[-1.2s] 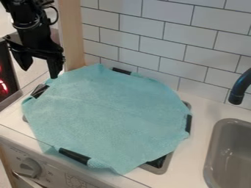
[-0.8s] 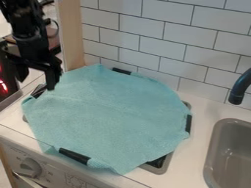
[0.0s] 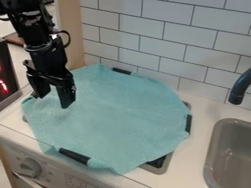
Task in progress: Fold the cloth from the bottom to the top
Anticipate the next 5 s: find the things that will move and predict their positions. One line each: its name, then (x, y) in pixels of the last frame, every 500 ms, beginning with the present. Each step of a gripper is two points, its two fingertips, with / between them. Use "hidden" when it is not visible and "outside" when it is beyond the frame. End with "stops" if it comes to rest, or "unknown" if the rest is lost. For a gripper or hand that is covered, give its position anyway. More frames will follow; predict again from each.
teal cloth with black tape: (105, 116) (105, 116) (105, 116) (105, 116) (105, 116) (105, 116) (105, 116) (106, 110) (109, 104) (110, 102) (110, 101)
black robot gripper: (42, 98)/(65, 108) (52, 108)/(74, 124) (55, 130)/(71, 155) (57, 145)/(70, 176) (66, 151)/(76, 175) (74, 156)/(81, 170) (76, 158)/(79, 164) (80, 127)/(82, 131) (93, 97)/(95, 101) (102, 90)/(104, 94) (107, 84)/(111, 89)

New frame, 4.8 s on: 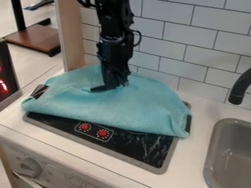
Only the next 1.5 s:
black robot gripper: (107, 86)/(110, 89) (106, 81)/(113, 89) (104, 76)/(115, 88) (103, 72)/(118, 88)

